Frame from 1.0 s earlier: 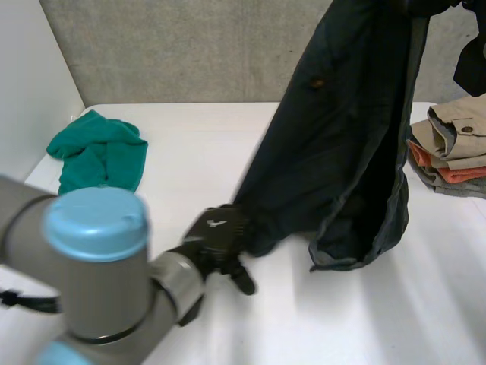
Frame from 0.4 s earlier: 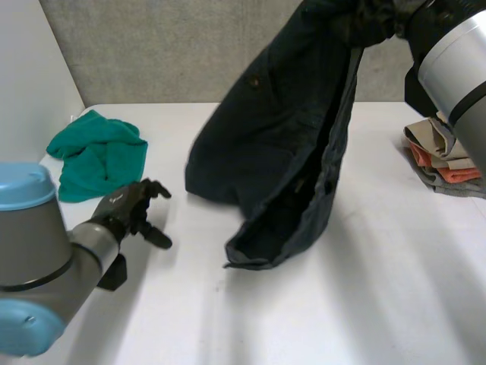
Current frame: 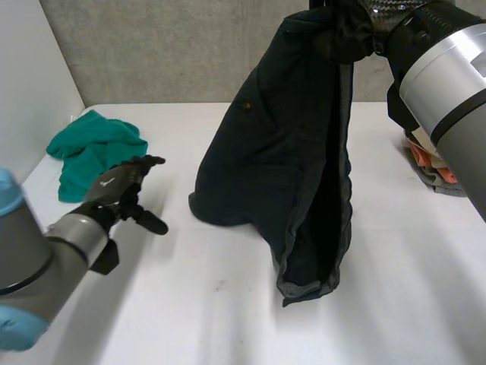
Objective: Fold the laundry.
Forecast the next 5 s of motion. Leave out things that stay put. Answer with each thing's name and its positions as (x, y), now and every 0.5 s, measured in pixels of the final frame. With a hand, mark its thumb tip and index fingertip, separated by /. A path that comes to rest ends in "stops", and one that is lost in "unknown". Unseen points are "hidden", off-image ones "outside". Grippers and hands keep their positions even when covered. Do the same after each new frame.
dark navy shorts: (283, 156) (292, 156) (270, 161) (282, 221) (273, 220) (267, 203) (254, 125) (251, 161) (256, 186) (260, 211) (273, 236)
left robot hand: (165, 230)/(163, 161) (186, 199)/(190, 182) (135, 128)/(131, 110) (186, 217)/(188, 202) (182, 199)/(183, 182) (172, 169)/(172, 151) (121, 43)/(117, 26) (124, 30)/(121, 21) (155, 141)/(155, 127) (186, 252)/(190, 233) (199, 308)/(205, 287)
right robot hand: (317, 46)/(319, 24) (360, 32)/(363, 14) (395, 105)/(396, 87) (361, 182)/(349, 136) (320, 236)/(313, 212) (329, 201)/(322, 178) (400, 58)/(397, 37) (394, 60)/(393, 41) (371, 130)/(366, 112) (347, 200)/(340, 183) (348, 254)/(340, 238)

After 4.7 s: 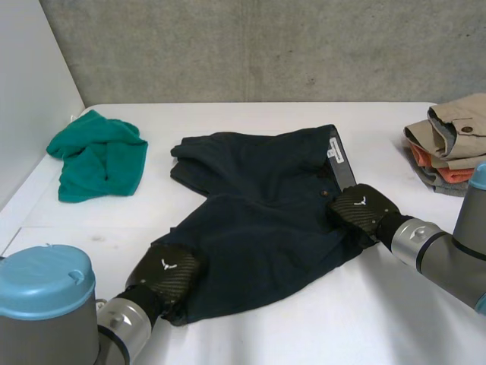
dark navy shorts: (262, 221) (281, 247) (292, 229) (282, 188) (284, 199) (297, 246) (297, 249) (298, 249) (298, 249) (296, 247) (291, 243)
left robot hand: (199, 297)/(204, 275) (199, 316)/(205, 294) (190, 218)/(196, 198) (184, 188)/(187, 171) (186, 250)/(190, 231) (197, 278)/(210, 248) (216, 213)/(234, 179) (243, 194)/(254, 173) (237, 202)/(247, 185) (207, 198)/(223, 165) (197, 277)/(216, 233)
right robot hand: (338, 228)/(329, 211) (355, 272)/(347, 255) (359, 226)/(352, 206) (349, 197)/(343, 177) (359, 235)/(353, 217) (379, 276)/(370, 258) (373, 263)/(362, 244) (374, 265)/(363, 245) (375, 266)/(364, 247) (370, 272)/(359, 253) (363, 249)/(351, 231)

